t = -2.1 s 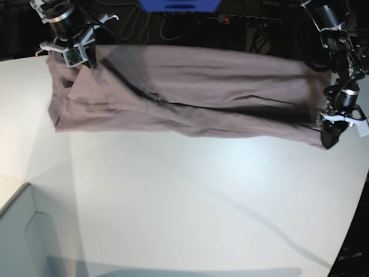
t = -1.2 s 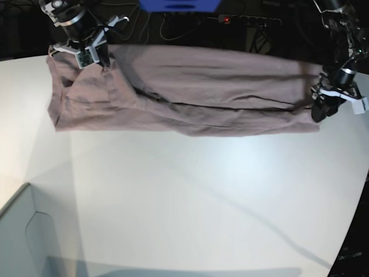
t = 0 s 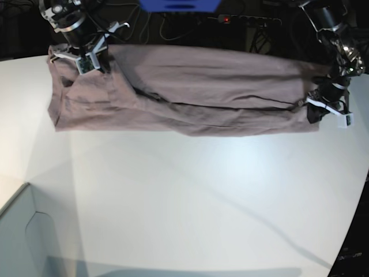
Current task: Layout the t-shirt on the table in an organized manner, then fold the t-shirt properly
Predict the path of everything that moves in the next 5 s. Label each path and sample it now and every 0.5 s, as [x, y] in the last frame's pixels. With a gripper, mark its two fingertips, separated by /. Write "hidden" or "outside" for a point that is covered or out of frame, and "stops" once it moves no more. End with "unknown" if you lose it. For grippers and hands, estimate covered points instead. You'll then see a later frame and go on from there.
mauve t-shirt: [180, 92] [180, 91] [181, 90] [181, 89] [181, 88] [181, 88] [180, 88] [180, 88] [181, 89] [181, 96] [166, 104]
robot's left gripper: [312, 121]/[311, 121] [334, 128]/[334, 128] [329, 120]/[329, 120] [330, 127]/[330, 127] [334, 126]/[333, 126] [327, 117]/[326, 117] [336, 110]/[323, 113] [330, 96]/[318, 100] [314, 100]/[312, 101] [318, 128]/[316, 128] [274, 139]/[272, 138]
robot's right gripper: [107, 68]/[106, 69] [106, 71]/[105, 71] [74, 74]/[72, 75] [70, 68]/[68, 68] [70, 69]/[69, 70] [80, 54]/[79, 54] [79, 62]/[77, 63] [79, 65]/[77, 65] [79, 69]/[77, 70] [87, 73]/[85, 74] [85, 97]/[83, 98]

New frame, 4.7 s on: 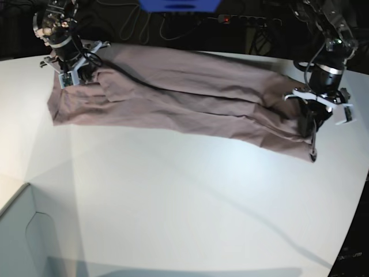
mauve t-shirt: [181, 98] [156, 108] [145, 107] [142, 107] [140, 107] [140, 107] [143, 108] stops
robot's left gripper: [309, 132]/[306, 133] [236, 133]/[234, 133] [174, 119]/[172, 118] [159, 112]/[156, 112] [149, 120]/[147, 119] [151, 126]/[148, 125] [154, 133]/[137, 127] [202, 131]/[187, 126] [159, 97]/[147, 89] [187, 121]/[174, 114] [260, 132]/[247, 131]
robot's right gripper: [89, 78]/[87, 78] [83, 103]/[82, 103] [83, 103]/[82, 104] [83, 103]/[82, 103] [83, 103]/[82, 103] [83, 103]/[82, 103] [90, 103]/[89, 104] [89, 104]/[88, 104] [89, 105]/[88, 105] [82, 106]/[68, 110] [66, 118]/[48, 119]

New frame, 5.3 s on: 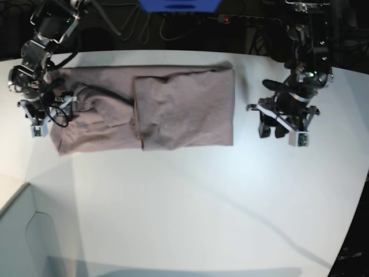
mauve t-shirt: [142, 108] [142, 109] [142, 110] [161, 110] [180, 110] [195, 112] [198, 112] stops
robot's left gripper: [276, 135]/[262, 134] [274, 127]/[261, 127] [274, 126]/[261, 126] [271, 118]/[258, 118] [263, 117]/[251, 118] [263, 118]/[251, 119] [287, 115]/[275, 116] [316, 109]/[305, 113] [319, 119]/[308, 122] [319, 123]/[308, 126] [326, 116]/[315, 120]
robot's right gripper: [71, 115]/[54, 116] [69, 117]/[67, 117] [73, 131]/[71, 131] [152, 128]/[150, 129] [208, 121]/[206, 123] [236, 123]/[235, 126] [237, 135]/[236, 138] [247, 138]/[234, 161] [174, 105]/[155, 122] [189, 98]/[175, 111] [207, 89]/[197, 101]

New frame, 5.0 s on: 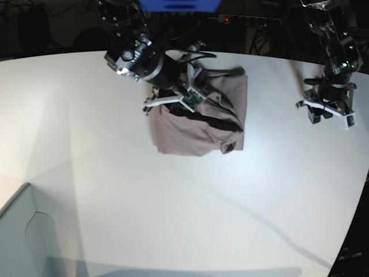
mauve t-shirt: [198, 110] [198, 108] [198, 109] [198, 109] [199, 109] [202, 111] [211, 114] [211, 114] [214, 115] [197, 129] [163, 133]
robot's left gripper: [326, 116]/[315, 120] [330, 113]/[319, 116] [322, 132]/[311, 136] [261, 135]/[234, 138] [242, 141]/[237, 142] [262, 152]/[261, 152] [272, 138]/[253, 147] [269, 110]/[248, 118] [250, 114]/[248, 114] [239, 147]/[237, 147] [177, 172]/[176, 170]
robot's right gripper: [204, 90]/[194, 101] [241, 63]/[234, 77] [204, 119]/[194, 131] [181, 125]/[170, 136] [179, 124]/[168, 135] [176, 125]/[164, 136] [176, 125]/[164, 135] [176, 126]/[164, 137] [176, 126]/[165, 136] [158, 125]/[146, 135] [102, 128]/[89, 134]

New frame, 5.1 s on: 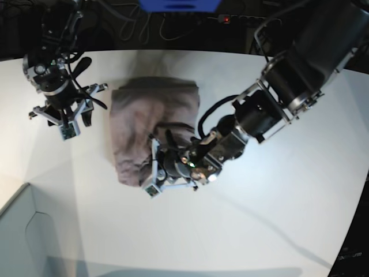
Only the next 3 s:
robot's left gripper: [161, 166]/[159, 164] [158, 178]/[151, 169] [190, 229]/[177, 219] [336, 162]/[323, 165] [351, 88]/[342, 92] [322, 39]/[322, 39] [263, 1]/[263, 1]
robot's right gripper: [89, 124]/[76, 129] [90, 118]/[76, 122] [111, 119]/[102, 123] [142, 109]/[141, 109] [129, 111]/[128, 111] [117, 46]/[116, 47] [142, 8]/[141, 8]

